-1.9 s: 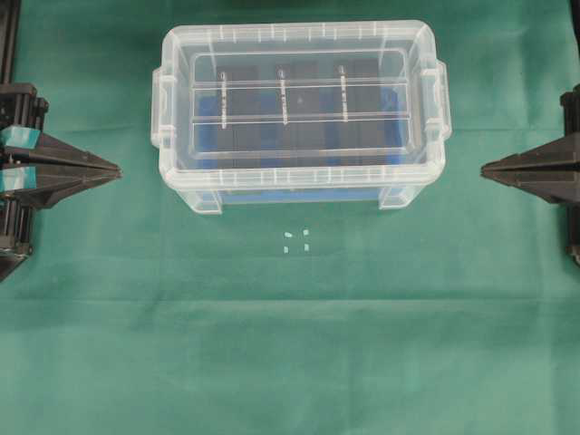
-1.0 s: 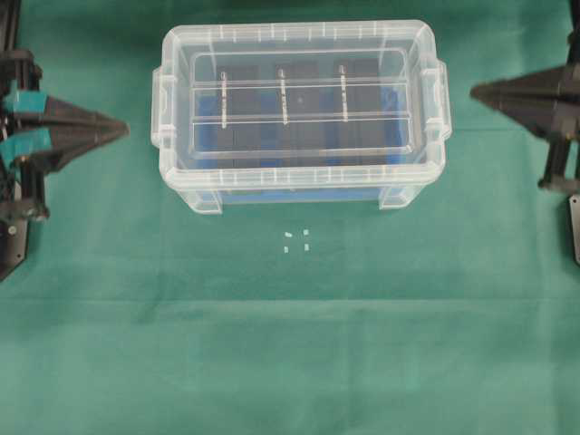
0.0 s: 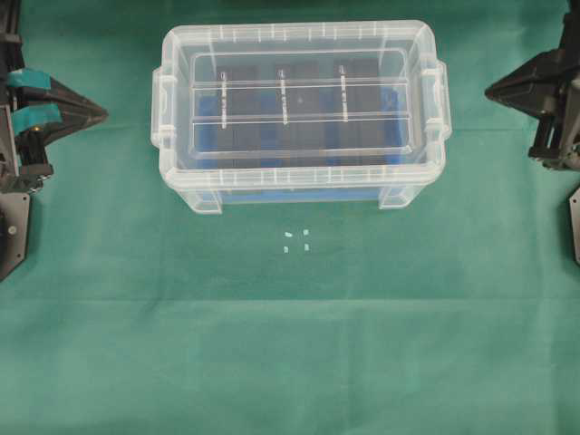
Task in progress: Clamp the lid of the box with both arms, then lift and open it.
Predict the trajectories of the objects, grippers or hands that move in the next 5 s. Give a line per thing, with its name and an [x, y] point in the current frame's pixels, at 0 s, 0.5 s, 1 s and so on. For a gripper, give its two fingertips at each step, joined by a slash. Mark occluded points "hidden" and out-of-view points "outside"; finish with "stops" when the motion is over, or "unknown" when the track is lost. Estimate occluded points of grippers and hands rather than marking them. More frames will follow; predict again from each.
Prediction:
clear plastic lid: [300, 102] [300, 102] [300, 102] [300, 102] [300, 102] [301, 102] [302, 101] [302, 98] [302, 90] [302, 84] [302, 109]
robot's left gripper: [101, 115]/[101, 116] [95, 130]/[96, 131] [89, 142]/[89, 143] [83, 145]/[83, 146] [115, 140]/[115, 141] [155, 133]/[155, 134] [161, 131]/[161, 132] [160, 129]/[160, 130] [152, 124]/[152, 125] [148, 118]/[148, 119] [144, 139]/[144, 140]
robot's right gripper: [495, 92]/[496, 89] [494, 110]/[495, 108] [501, 115]/[502, 112] [497, 115]/[498, 112] [483, 111]/[484, 109] [451, 102]/[451, 99] [442, 102]/[442, 99] [443, 100]/[443, 97] [446, 92]/[447, 89] [453, 84]/[454, 81] [453, 102]/[454, 99]

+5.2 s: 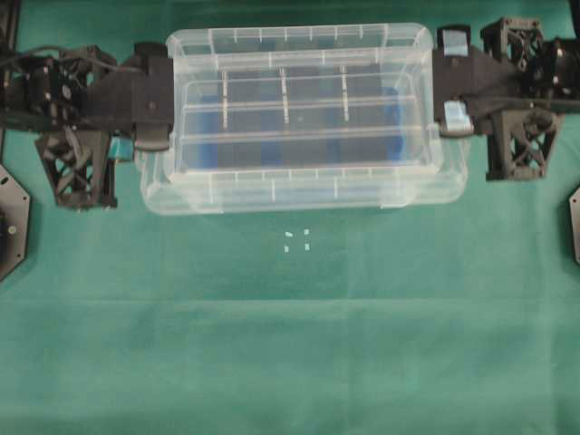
clear plastic lid: [302, 121] [306, 187] [306, 253] [304, 275] [302, 279] [298, 288] [303, 302] [298, 307] [299, 312] stops
robot's left gripper: [143, 155]/[143, 156] [145, 217]/[144, 219] [144, 276]/[143, 277] [143, 295]/[143, 296] [145, 295]/[145, 296] [155, 302]/[155, 303] [172, 314]/[172, 315] [173, 315]/[173, 316] [170, 318]/[170, 319] [125, 318]/[125, 318] [129, 325]/[129, 325]
robot's right gripper: [455, 120]/[455, 117] [460, 170]/[460, 167] [461, 232]/[461, 229] [459, 259]/[459, 256] [452, 265]/[452, 262] [436, 282]/[436, 279] [429, 300]/[429, 297] [420, 307]/[420, 305] [426, 306]/[426, 303] [462, 306]/[462, 303] [455, 311]/[455, 309]

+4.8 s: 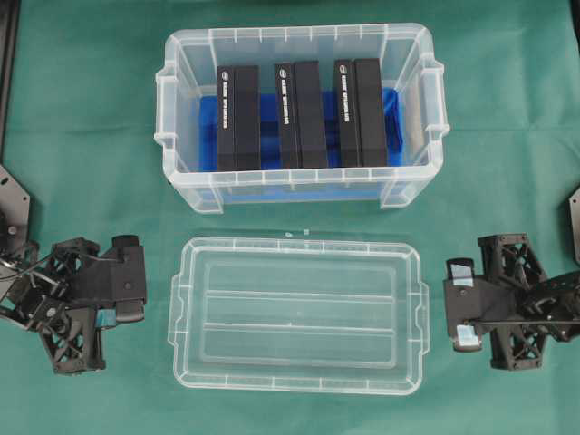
robot's left gripper: [122, 318]/[123, 319] [134, 332]/[134, 333] [137, 346]/[137, 347] [146, 321]/[146, 322] [155, 242]/[155, 244] [105, 104]/[105, 105] [73, 63]/[73, 64] [81, 75]/[81, 76] [90, 83]/[90, 84] [94, 95]/[94, 96] [97, 111]/[97, 112]
robot's right gripper: [462, 306]/[462, 303] [449, 320]/[449, 317] [448, 330]/[448, 327] [436, 299]/[436, 295] [465, 170]/[465, 166] [511, 37]/[513, 32] outside [502, 10]/[504, 7] [498, 19]/[499, 16] [491, 28]/[492, 25] [485, 43]/[486, 40]

